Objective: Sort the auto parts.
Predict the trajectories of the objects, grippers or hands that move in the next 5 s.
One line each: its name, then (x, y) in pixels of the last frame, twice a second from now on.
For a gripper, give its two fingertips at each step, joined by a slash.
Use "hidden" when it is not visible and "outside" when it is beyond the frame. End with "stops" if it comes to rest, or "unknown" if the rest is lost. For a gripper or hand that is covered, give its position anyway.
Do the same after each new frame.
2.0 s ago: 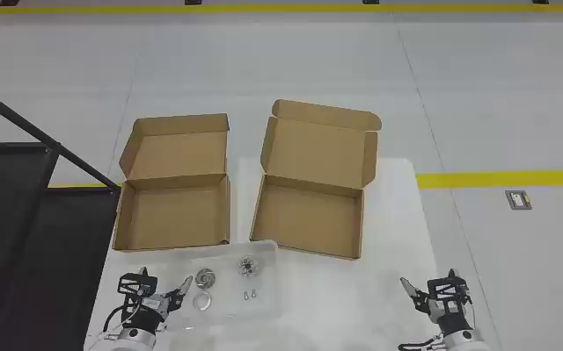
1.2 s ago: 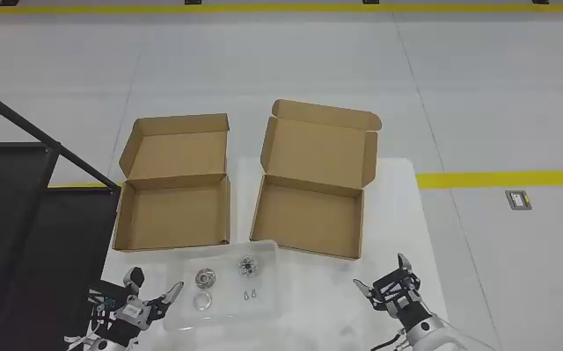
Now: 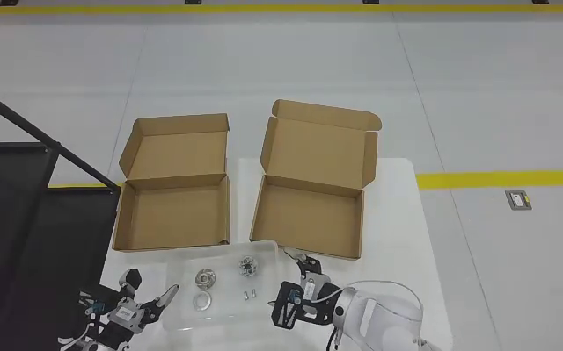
silver metal cylinder: (248, 266) (248, 266) (248, 266) (248, 266) (248, 266) (245, 268) (241, 270) (244, 261) (274, 209) (276, 191) (279, 206)
robot's right gripper: (269, 306)/(289, 244) (248, 307)/(253, 247) (244, 306)/(243, 250) (243, 302)/(241, 249) (244, 295)/(242, 249) (226, 284)/(223, 261) (231, 297)/(228, 270) (229, 271)/(232, 243) (258, 217)/(274, 185) (274, 207)/(290, 177) (268, 217)/(278, 196)

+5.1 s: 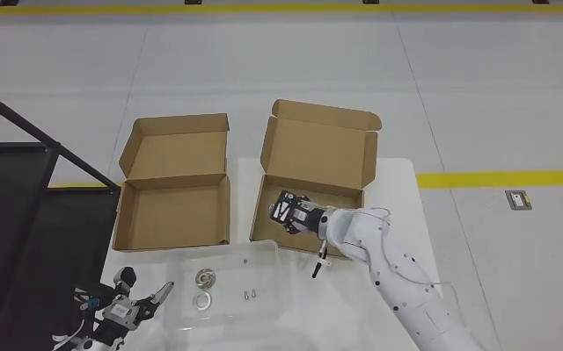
robot's right gripper: (272, 217)/(281, 197) (275, 213)/(285, 196) (278, 216)/(287, 199) (269, 221)/(291, 183) (255, 214)/(278, 171) (232, 273)/(242, 213) (234, 272)/(244, 213) (247, 306)/(240, 250) (245, 309)/(232, 260) (245, 305)/(237, 282) (245, 308)/(236, 285)

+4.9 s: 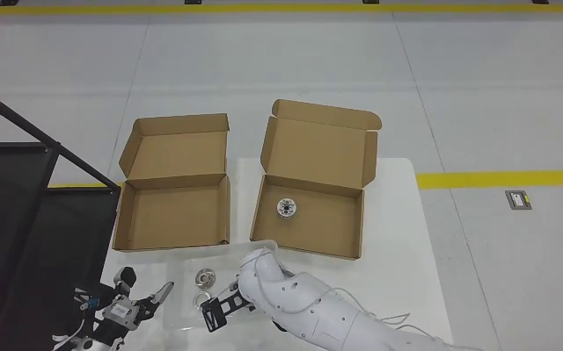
small silver bolt: hidden hidden hidden hidden (234, 269) (247, 245) hidden hidden hidden hidden hidden
robot's right gripper: (246, 307)/(237, 284) (243, 304)/(238, 290) (238, 295)/(238, 293) (213, 267)/(213, 265) (233, 266)/(233, 264) (241, 240)/(242, 237) (287, 226)/(288, 225) (303, 226)/(304, 225) (299, 233)/(316, 206) (277, 256)/(300, 205) (259, 281)/(271, 223)

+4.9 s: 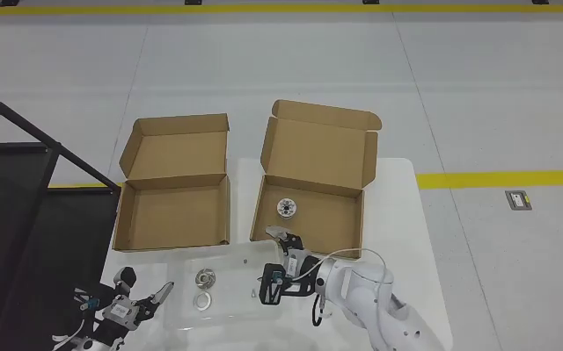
small silver bolt: (253, 293) hidden hidden hidden hidden hidden hidden hidden (252, 243) hidden hidden
robot's right gripper: (259, 281)/(271, 223) (252, 300)/(247, 242) (252, 307)/(239, 254) (253, 309)/(245, 270) (252, 306)/(247, 280) (252, 302)/(249, 285) (235, 285)/(235, 284) (227, 267)/(228, 265) (239, 256)/(239, 254) (300, 246)/(301, 243) (299, 211)/(300, 210)

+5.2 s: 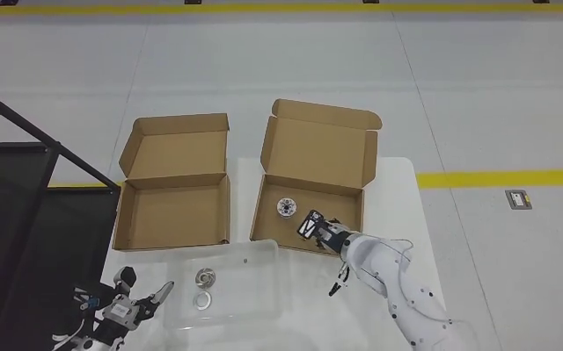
robot's left gripper: (126, 268)/(175, 285) (126, 268)/(174, 285) (126, 268)/(175, 285) (144, 271)/(193, 304) (178, 261)/(215, 306) (179, 263)/(215, 308) (188, 263)/(219, 306) (191, 265)/(218, 302) (196, 267)/(215, 293) (197, 267)/(212, 286) (199, 266)/(214, 283)
robot's right gripper: (312, 225)/(312, 223) (323, 226)/(327, 220) (313, 223)/(333, 202) (285, 240)/(320, 196) (288, 287)/(319, 232) stops

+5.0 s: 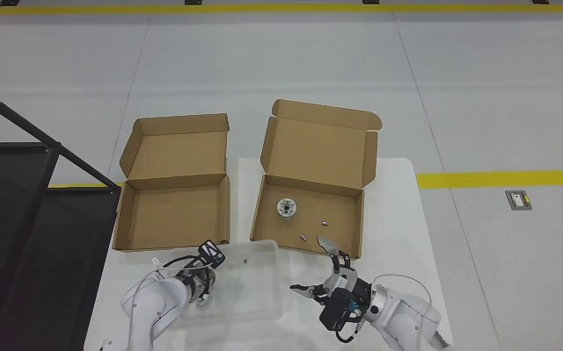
round metal flange: (205, 278) (205, 276) (208, 279) (208, 274) (213, 268) (214, 252) (198, 234) (166, 218) (160, 216) stops
robot's left gripper: (199, 266)/(214, 283) (206, 270)/(210, 276) (209, 272)/(214, 278) (207, 266)/(212, 272) (211, 263)/(216, 269) (217, 242)/(219, 248) (203, 228)/(204, 233) (156, 209)/(163, 210) (143, 209)/(151, 210) (150, 213)/(157, 213) (141, 208)/(175, 208)

